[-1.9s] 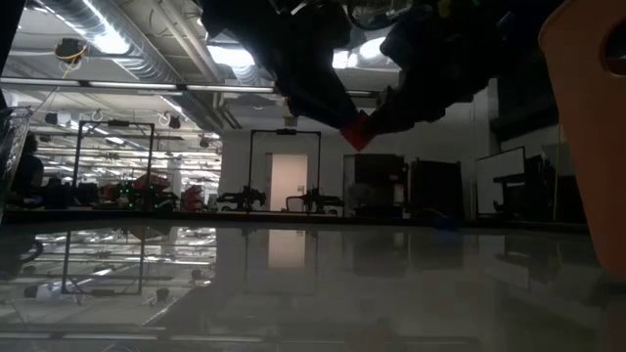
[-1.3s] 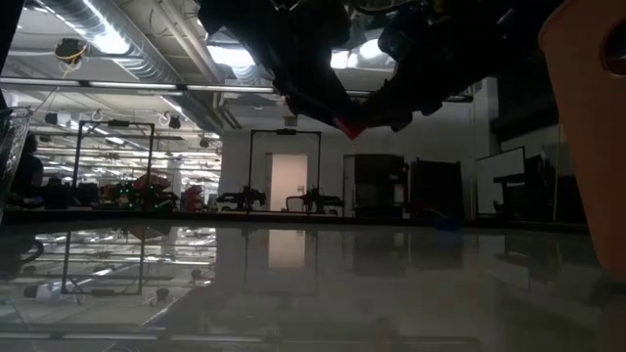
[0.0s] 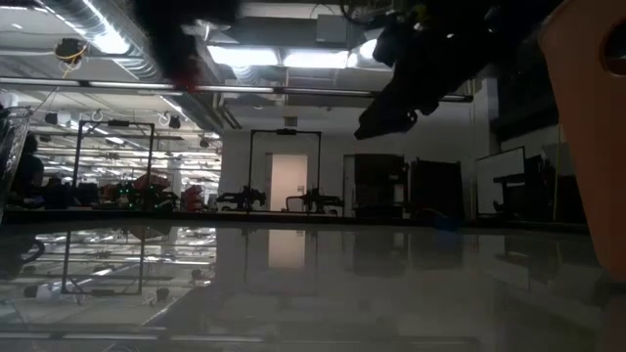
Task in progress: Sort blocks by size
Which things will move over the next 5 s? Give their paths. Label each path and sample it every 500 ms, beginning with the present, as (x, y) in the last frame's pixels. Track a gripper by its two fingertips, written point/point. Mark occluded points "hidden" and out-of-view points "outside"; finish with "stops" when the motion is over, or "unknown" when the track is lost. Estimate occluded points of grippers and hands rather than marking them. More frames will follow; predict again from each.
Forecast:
red block: (184, 73) (9, 31) hidden hidden hidden hidden hidden hidden hidden hidden hidden
large blue block: (448, 222) (448, 222) (448, 222) (448, 222) (448, 222) (448, 222) (448, 222) (449, 223) (450, 223) (426, 210) (369, 175)
robot's left gripper: (179, 83)/(176, 73) outside outside outside outside outside outside outside outside (24, 99)/outside (44, 100)/(20, 81)
robot's right gripper: (360, 121)/(357, 135) (374, 136)/(378, 146) (395, 158)/(407, 166) (432, 181)/(448, 183) (438, 214)/(454, 214) (440, 219)/(456, 216) (445, 222)/(461, 218) (446, 224)/(459, 223) (442, 225)/(451, 224) (448, 242)/(452, 239) (380, 202)/(384, 210)

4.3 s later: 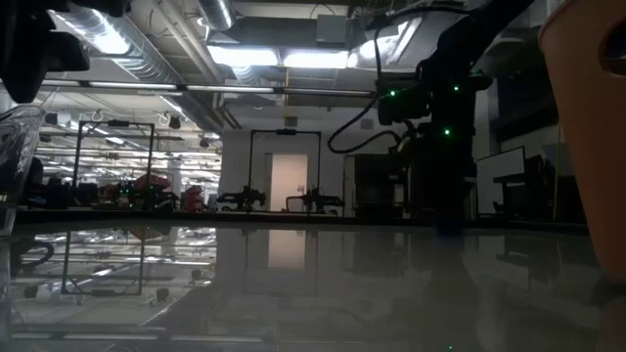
large blue block: (449, 224) (392, 189) (335, 154) hidden hidden hidden hidden hidden hidden hidden hidden
robot's left gripper: (20, 101)/outside (25, 99)/outside (128, 75)/(110, 57) (263, 24)/(260, 14) (287, 8)/outside (298, 10)/outside (304, 25)/(290, 20) (300, 31)/(293, 30) (295, 23)/(289, 20) outside outside
robot's right gripper: (445, 235)/(451, 232) (426, 231)/(430, 232) (332, 139)/(332, 155) (299, 65)/(293, 85) (295, 9)/(282, 31) outside/(281, 15) outside/(281, 13) outside/(279, 19) outside/(273, 39) (292, 37)/(278, 70) (305, 86)/(300, 112)

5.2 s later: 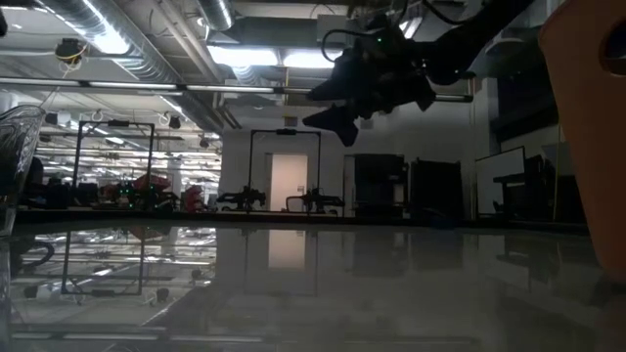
robot's right gripper: (307, 92)/(304, 117) (309, 94)/(305, 119) (371, 145)/(382, 151) (414, 174)/(430, 177) (421, 182)/(434, 185) (430, 202)/(444, 204) (438, 196)/(449, 196) (445, 213)/(446, 213) (453, 215)/(454, 215) (448, 215)/(448, 215) (447, 215)/(447, 215)

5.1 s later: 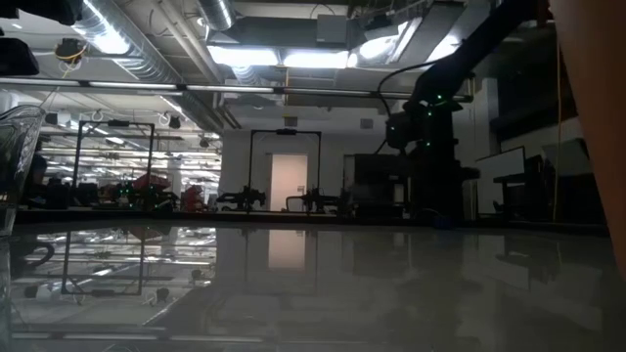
small blue block: (443, 221) (443, 221) (440, 221) (437, 221) (420, 221) stops
orange plastic basket: (606, 122) (606, 122) (607, 122) (607, 121) (594, 135) stops
robot's left gripper: outside outside outside outside (43, 103)/(26, 84) (66, 95)/(50, 74) (94, 92)/(79, 75) (132, 86)/(120, 70) (139, 89)/(128, 75) stops
robot's right gripper: (445, 215)/(445, 215) (442, 215)/(442, 215) (447, 218)/(447, 218) (433, 215)/(433, 215) (416, 214)/(416, 214) (411, 213)/(411, 213) (406, 210)/(406, 210) (402, 170)/(402, 170) (352, 156)/(352, 156) (343, 213)/(343, 213) (365, 215)/(365, 215)

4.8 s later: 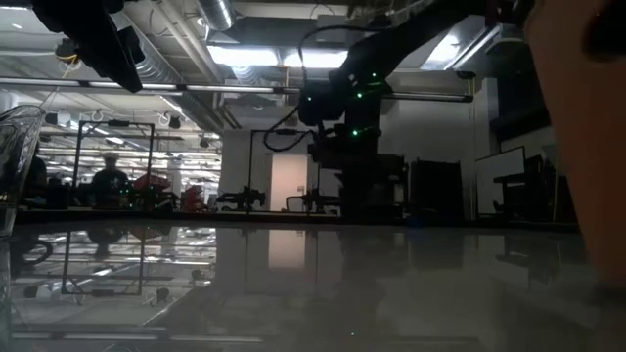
robot's left gripper: (138, 89)/(127, 75) (138, 89)/(127, 75) (138, 89)/(127, 75) (138, 89)/(127, 75) (138, 89)/(126, 75) (138, 89)/(127, 75) (139, 89)/(127, 75) (190, 70)/(183, 60) (252, 83)/(255, 76) (304, 122)/(307, 115) (353, 147)/(358, 142)
robot's right gripper: (356, 215)/(356, 215) (363, 209)/(363, 209) (399, 170)/(399, 170) (426, 179)/(426, 179) (437, 195)/(437, 195) (419, 210)/(419, 210) (418, 217)/(418, 217) (422, 216)/(422, 216) (421, 206)/(421, 206) (430, 187)/(430, 187) (429, 150)/(429, 150)

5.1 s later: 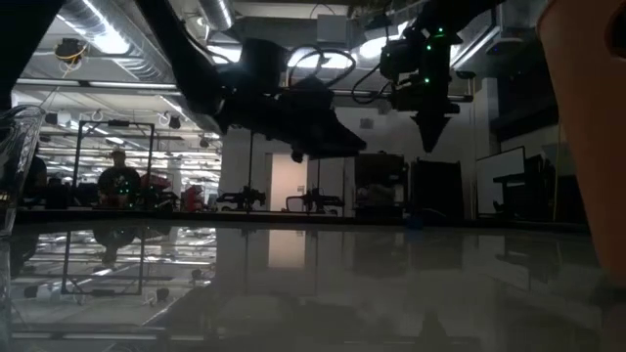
orange plastic basket: (595, 133) (595, 133) (595, 133) (593, 134) (581, 142) (581, 142) (581, 142) (580, 142) (579, 142) (576, 144) (570, 145)
robot's left gripper: (360, 152)/(365, 147) (364, 161)/(369, 157) (366, 164)/(371, 159) (367, 163)/(373, 158) (366, 167)/(371, 162) (365, 170)/(370, 166) stops
robot's right gripper: (433, 150)/(433, 150) (431, 185)/(431, 185) (421, 205)/(421, 205) (427, 210)/(427, 210) (422, 209)/(422, 209) (421, 203)/(421, 203) (421, 205)/(421, 205) (417, 220)/(417, 220) (413, 212)/(413, 212) (410, 206)/(410, 206) (413, 218)/(413, 218)

